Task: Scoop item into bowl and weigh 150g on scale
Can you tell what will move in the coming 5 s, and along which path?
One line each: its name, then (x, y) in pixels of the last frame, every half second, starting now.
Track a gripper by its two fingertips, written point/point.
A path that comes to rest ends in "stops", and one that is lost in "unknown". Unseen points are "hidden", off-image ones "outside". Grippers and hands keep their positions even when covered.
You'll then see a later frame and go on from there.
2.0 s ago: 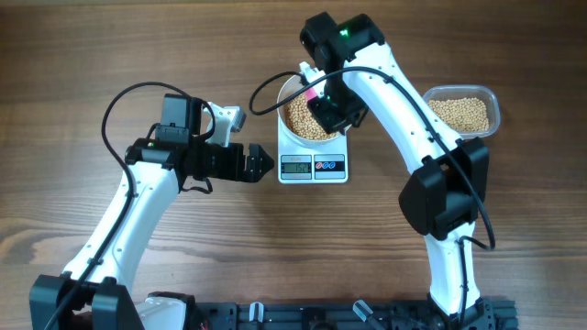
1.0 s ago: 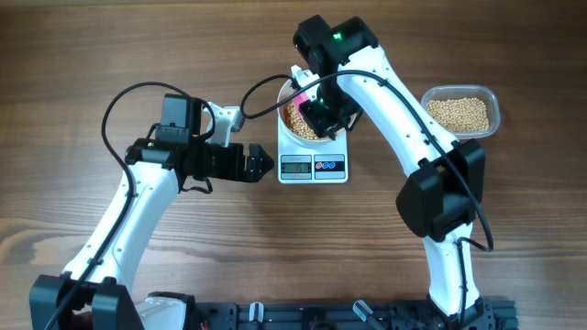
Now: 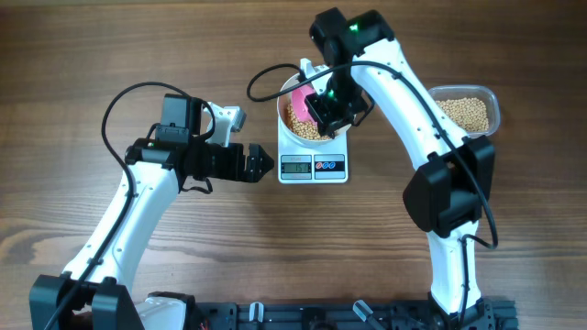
pink scoop: (309, 107) (308, 98) (307, 88) (309, 73) (329, 60) (329, 62) (333, 72) (333, 81) (330, 100) (324, 106) (317, 108)
robot's right gripper: (322, 132)/(323, 132) (322, 124)/(322, 124) (321, 114)/(321, 114) (326, 102)/(326, 102) (342, 93)/(343, 93) (344, 94)/(344, 94) (351, 105)/(352, 105) (345, 110)/(346, 110) (343, 133)/(344, 133) (337, 133)/(338, 133) (324, 138)/(324, 138)

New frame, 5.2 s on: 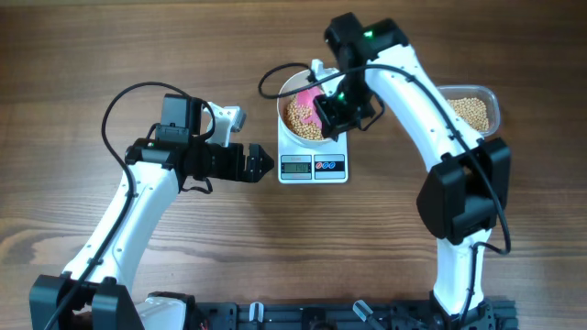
pink scoop: (315, 109) (320, 104) (327, 101) (334, 98) (331, 95) stops
robot's right gripper: (326, 134)/(326, 134) (331, 131)/(331, 131) (338, 126)/(338, 126) (351, 126)/(351, 126) (349, 120)/(349, 120) (343, 125)/(343, 125) (344, 124)/(345, 124) (345, 120)/(346, 120) stops

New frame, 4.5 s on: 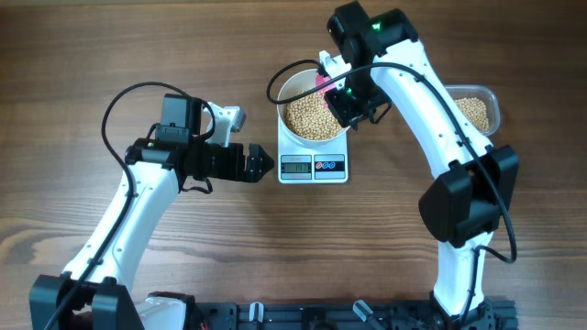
pink scoop: (330, 93) (330, 95) (329, 96) (329, 96) (326, 97) stops

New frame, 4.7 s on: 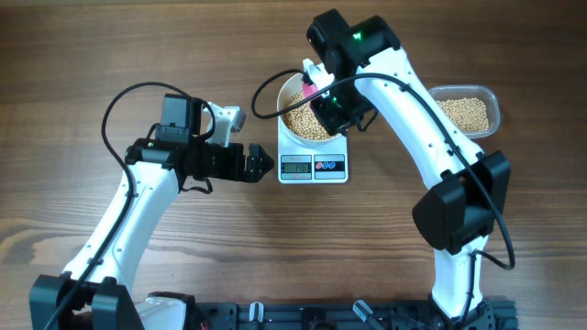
pink scoop: (318, 98) (323, 96) (328, 94) (368, 78) (430, 52) (469, 52) (488, 75) hidden hidden hidden (435, 104)
robot's right gripper: (335, 128)/(335, 128) (339, 128)/(339, 128) (336, 127)/(336, 127) (349, 110)/(349, 110) (412, 84)/(412, 84) (467, 86)/(468, 86) (481, 103)/(481, 103) (475, 128)/(476, 128) (472, 140)/(473, 140) (448, 127)/(448, 127) (428, 127)/(428, 127)

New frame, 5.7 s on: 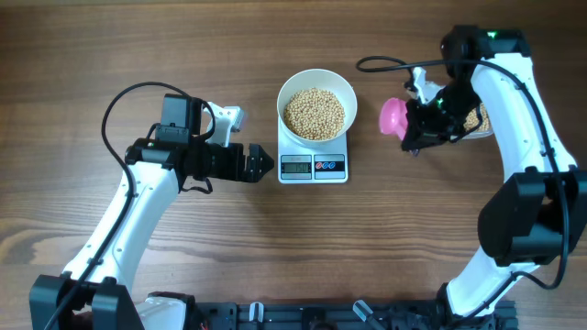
pink scoop: (399, 122) (404, 139) (403, 171) stops
robot's right gripper: (406, 148)/(406, 148) (406, 147)/(414, 147) (402, 141)/(414, 142) (411, 2)/outside (429, 3)/(482, 11) (498, 111)/(573, 120) (552, 215)/outside (497, 178)/(569, 187) (456, 150)/(516, 152) (434, 161)/(487, 157) (419, 169)/(467, 166)

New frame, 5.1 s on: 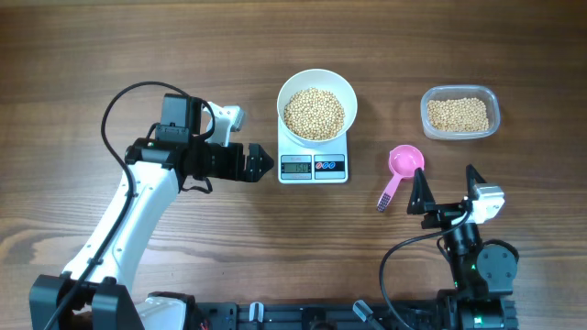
robot's left gripper: (238, 159)/(273, 163) (238, 159)/(273, 163) (238, 159)/(273, 163) (238, 159)/(273, 163) (238, 158)/(273, 162) (224, 133)/(264, 146) (201, 171)/(247, 197) (193, 173)/(242, 199) (179, 166)/(228, 180) (174, 173)/(219, 178) (174, 173)/(218, 178)

